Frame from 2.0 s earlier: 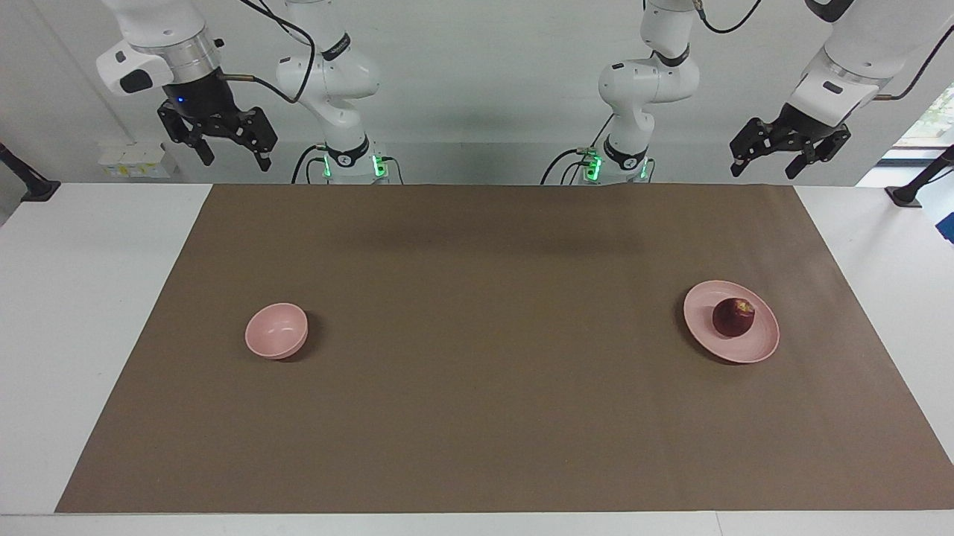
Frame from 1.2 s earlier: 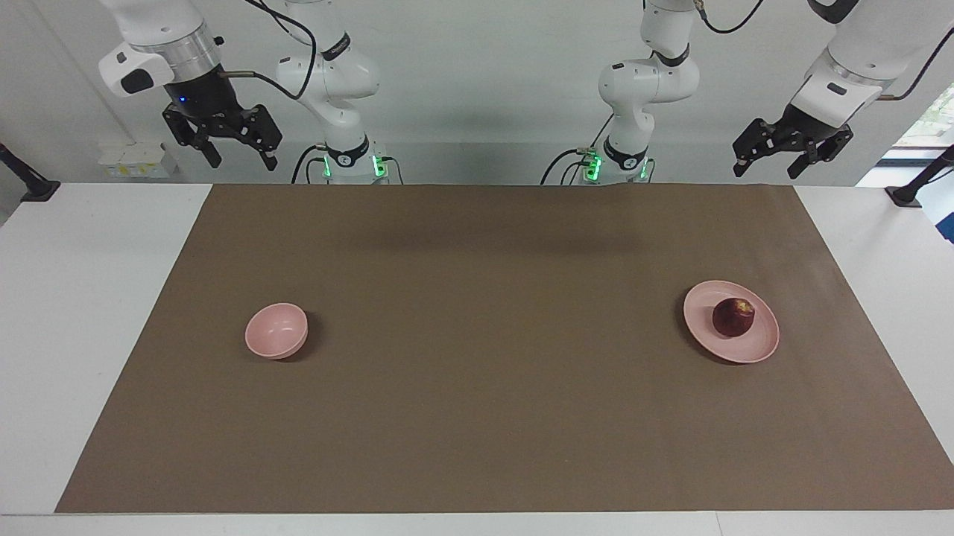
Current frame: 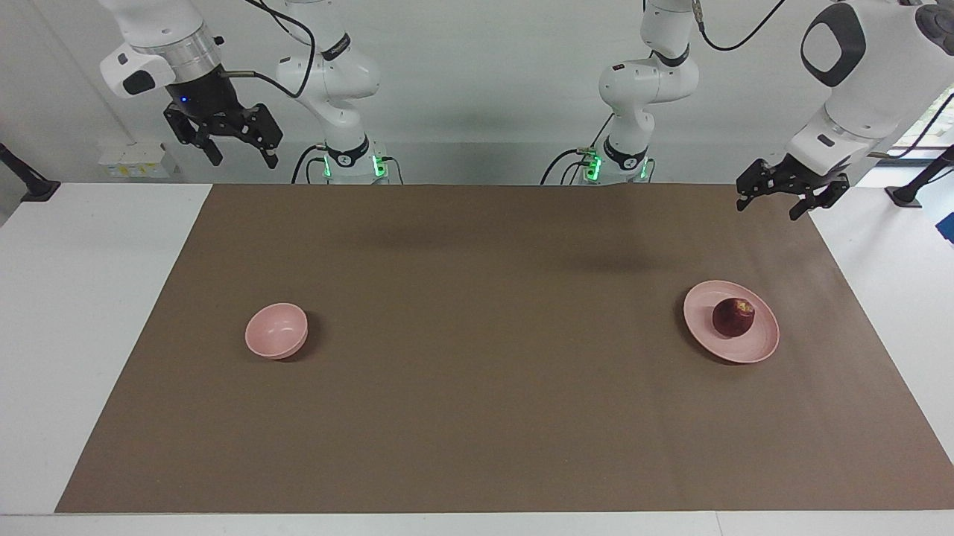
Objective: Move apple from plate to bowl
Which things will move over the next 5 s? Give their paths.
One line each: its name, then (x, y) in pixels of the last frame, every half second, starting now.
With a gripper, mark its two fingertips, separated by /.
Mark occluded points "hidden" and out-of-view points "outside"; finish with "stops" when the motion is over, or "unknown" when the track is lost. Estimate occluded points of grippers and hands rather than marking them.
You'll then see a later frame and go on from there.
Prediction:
dark red apple: (733, 317) (733, 317) (733, 317) (733, 317) (733, 318) (732, 318) (713, 322) (723, 301) (674, 289) (598, 264) (566, 238)
robot's left gripper: (742, 207)/(791, 216) (736, 244)/(784, 253) (724, 284)/(768, 294) (714, 305)/(756, 316) (719, 313)/(750, 321) (719, 316)/(748, 319) (697, 321)/(726, 321) (707, 298)/(738, 298) (661, 285)/(689, 284) (584, 262)/(609, 260) (557, 240)/(574, 231)
robot's right gripper: (220, 161)/(272, 164) (236, 161)/(284, 159) (251, 160)/(295, 151) (272, 166)/(308, 151) (281, 177)/(312, 158) (280, 174)/(309, 152) (272, 175)/(301, 154) (262, 179)/(286, 155) (276, 183)/(296, 154) (307, 184)/(323, 152) (309, 176)/(321, 143)

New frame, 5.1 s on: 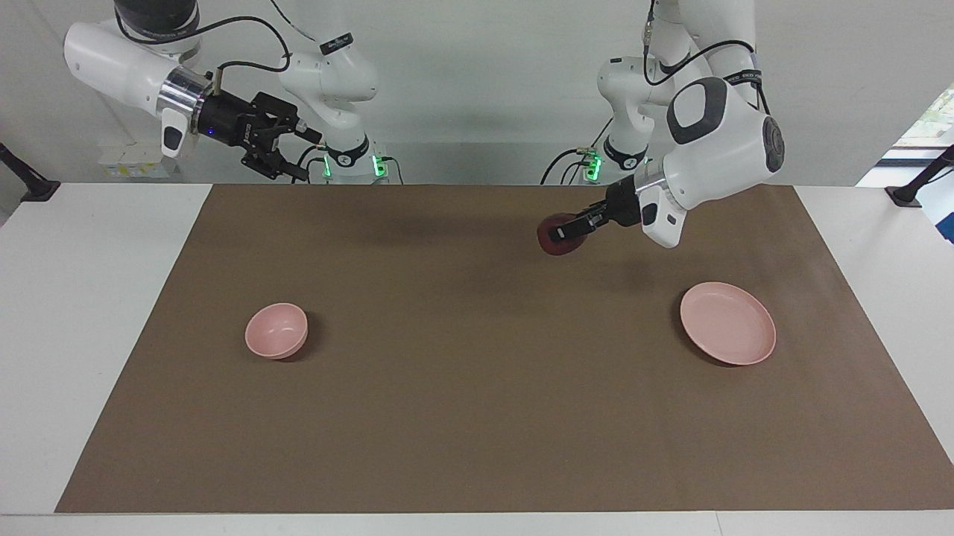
dark red apple: (560, 234) (512, 206) (461, 177) (424, 156) (397, 143) (384, 139) (379, 137) (374, 131) stops
robot's left gripper: (552, 237)/(568, 226) (513, 212)/(522, 193) (457, 184)/(463, 160) (424, 170)/(431, 141) (393, 151)/(402, 122) (380, 150)/(389, 122) (374, 147)/(383, 120) stops
robot's right gripper: (309, 176)/(321, 142) (327, 174)/(340, 139) (345, 168)/(354, 132) (357, 168)/(366, 132) (370, 170)/(378, 133) (372, 167)/(378, 131) (378, 166)/(385, 130) (385, 162)/(389, 142) (385, 162)/(389, 142) (379, 161)/(385, 127) (382, 158)/(389, 125)

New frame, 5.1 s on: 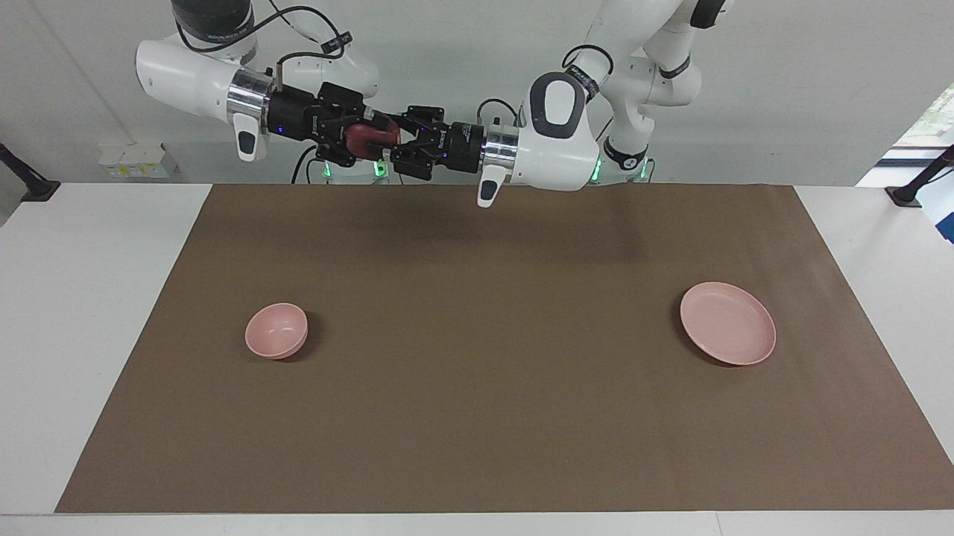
dark red apple: (371, 137) (371, 140) (337, 174) (297, 214) (274, 258) (264, 299) (268, 307) (270, 313) (273, 317) (274, 319) (276, 325)
robot's left gripper: (369, 145)/(377, 119) (369, 148)/(379, 118) (397, 178)/(407, 145) (443, 209)/(461, 183) (510, 232)/(538, 214) (585, 235)/(622, 228) (625, 241)/(662, 233) (636, 252)/(673, 244) (678, 264)/(719, 260) (721, 233)/(767, 234) (737, 195)/(785, 196)
robot's right gripper: (383, 157)/(390, 127) (381, 161)/(389, 133) (342, 189)/(358, 172) (289, 220)/(319, 216) (241, 283)/(279, 281) (244, 309)/(282, 305) (250, 319)/(287, 315) (253, 324)/(289, 320) stops

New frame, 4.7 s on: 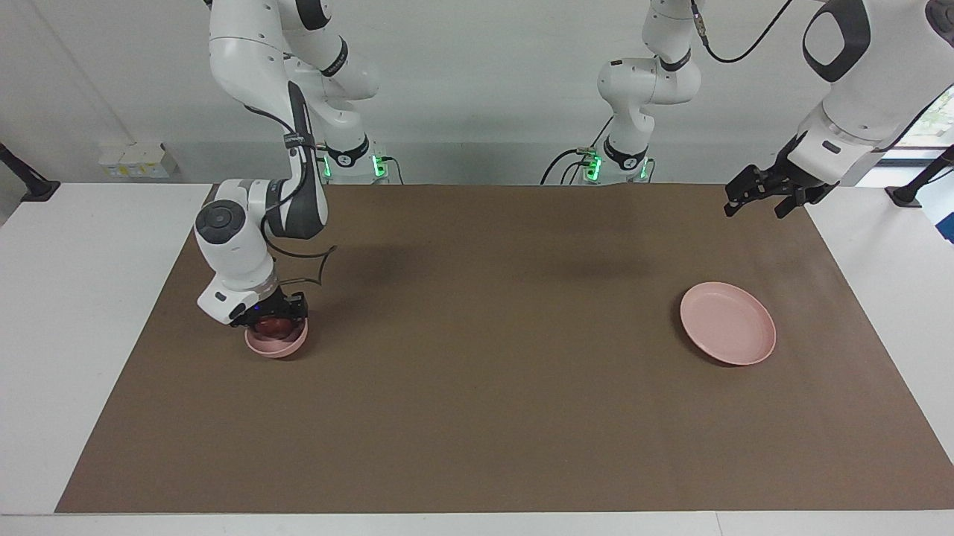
robot's left gripper: (730, 212)/(777, 213) (734, 189)/(783, 189) (745, 194)/(797, 194) (754, 198)/(805, 198) stops
robot's right gripper: (258, 329)/(293, 324) (252, 330)/(296, 324) (240, 309)/(287, 304) (236, 255)/(285, 253) (274, 244)/(321, 245) (264, 207)/(314, 209) (230, 160)/(284, 164) (222, 157)/(275, 159) (238, 150)/(291, 151) (229, 158)/(282, 159) (226, 162)/(279, 164)

